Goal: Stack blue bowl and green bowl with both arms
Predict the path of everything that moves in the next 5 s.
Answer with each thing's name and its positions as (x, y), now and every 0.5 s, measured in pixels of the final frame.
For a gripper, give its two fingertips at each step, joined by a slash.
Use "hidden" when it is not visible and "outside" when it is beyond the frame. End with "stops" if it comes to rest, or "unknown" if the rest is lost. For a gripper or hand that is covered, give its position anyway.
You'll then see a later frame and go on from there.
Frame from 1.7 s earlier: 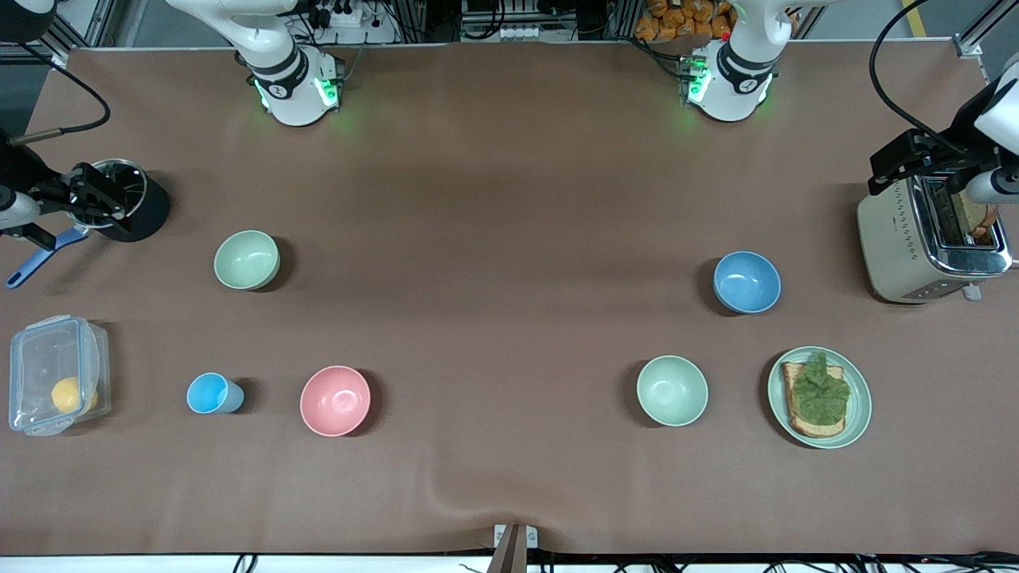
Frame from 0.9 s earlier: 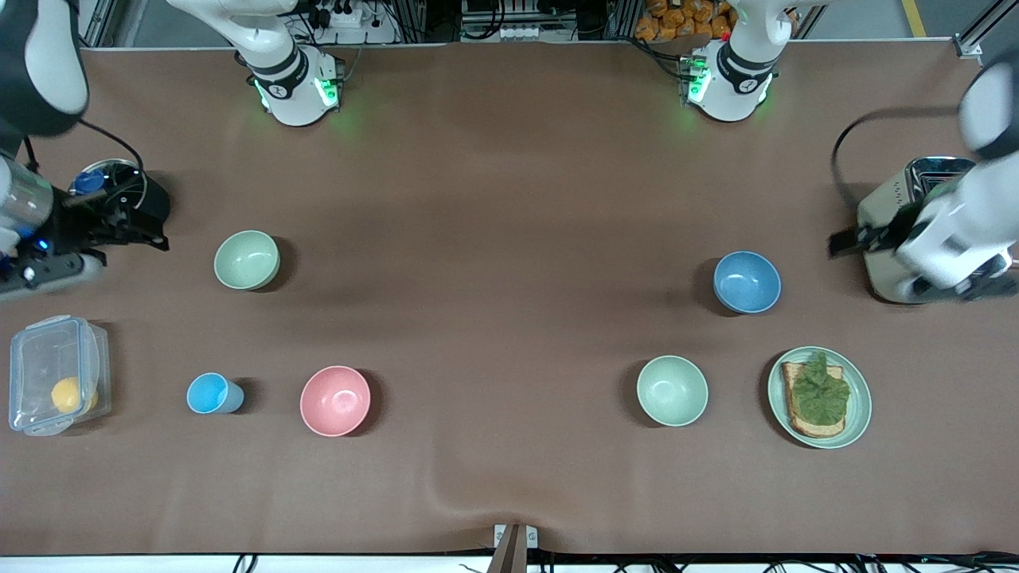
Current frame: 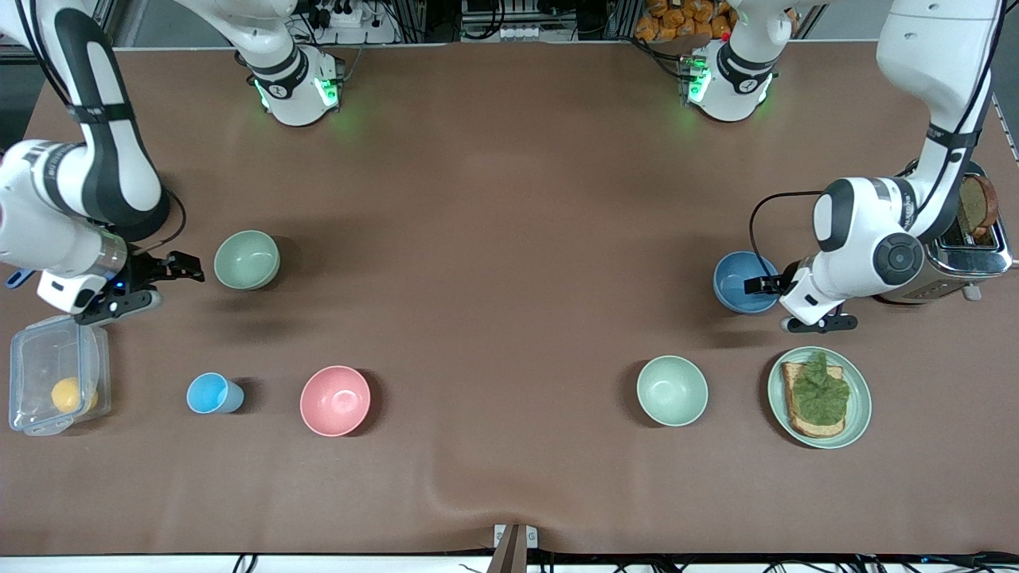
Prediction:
green bowl: (247, 259) (248, 259) (249, 261) (261, 262) (306, 255) (383, 241) (458, 230) (506, 222) (521, 225) stops
blue bowl: (747, 282) (747, 282) (745, 288) (749, 301) (762, 309) (769, 314) (754, 316) (744, 317) (738, 319) (738, 321) (726, 319)
robot's left gripper: (750, 290)/(791, 288) (751, 292)/(782, 290) (764, 293)/(778, 291) (775, 299)/(777, 299) (795, 309)/(798, 309) (810, 315)/(812, 315) (785, 319)/(788, 319) (775, 320)/(778, 321) (773, 324)/(776, 324) (779, 324)/(781, 324) (761, 319)/(764, 319)
robot's right gripper: (157, 292)/(200, 278) (182, 286)/(221, 274) (213, 277)/(232, 272) (228, 270)/(230, 270) (279, 256)/(282, 256) (355, 237)/(358, 237) (437, 223)/(440, 224) (482, 220)/(484, 220) (497, 221)/(499, 221) (502, 222)/(504, 222) (497, 220)/(516, 229)

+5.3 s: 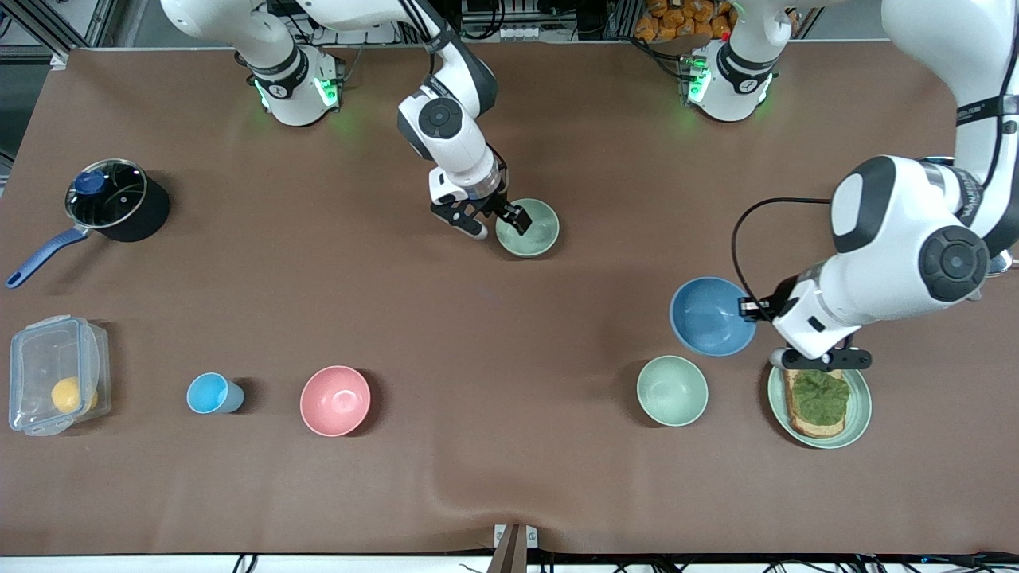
blue bowl: (713, 317) (668, 304) (642, 291) (608, 274) (572, 256) (538, 238) (530, 230) stops
robot's left gripper: (747, 316)/(750, 316) (700, 301)/(703, 301) (677, 288)/(679, 287) (647, 276)/(649, 275) (602, 252)/(604, 252) (567, 234)/(569, 233) (559, 226)/(561, 226) (555, 222)/(557, 222) (553, 221)/(555, 221) (555, 220)/(557, 219) (540, 229)/(568, 224)
robot's right gripper: (491, 216)/(522, 232) (473, 213)/(498, 243) (478, 225)/(489, 262) stops

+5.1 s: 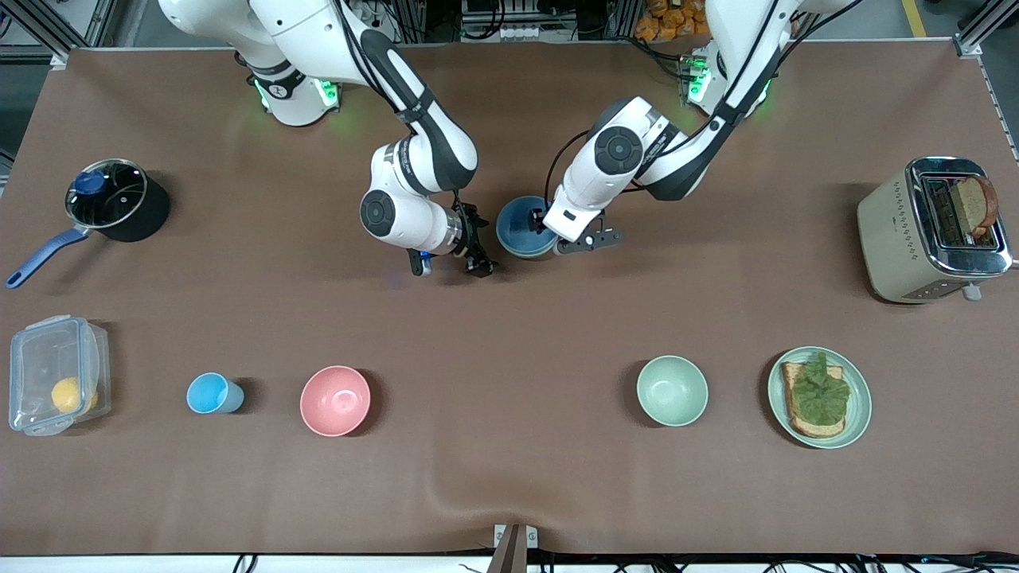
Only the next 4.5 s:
robot's left gripper: (538, 232)/(569, 226) (583, 256)/(627, 242) (678, 274)/(726, 254) (795, 267)/(849, 252) (858, 233)/(920, 225) (854, 214)/(919, 207) (860, 203)/(926, 196) (859, 197)/(925, 191) (859, 186)/(926, 180) (864, 187)/(931, 179)
robot's right gripper: (486, 226)/(495, 263) (440, 225)/(455, 262) (362, 227)/(384, 264) (315, 231)/(343, 265) (189, 252)/(226, 273) (126, 265)/(178, 270) (102, 235)/(165, 233) (85, 233)/(148, 232) stops

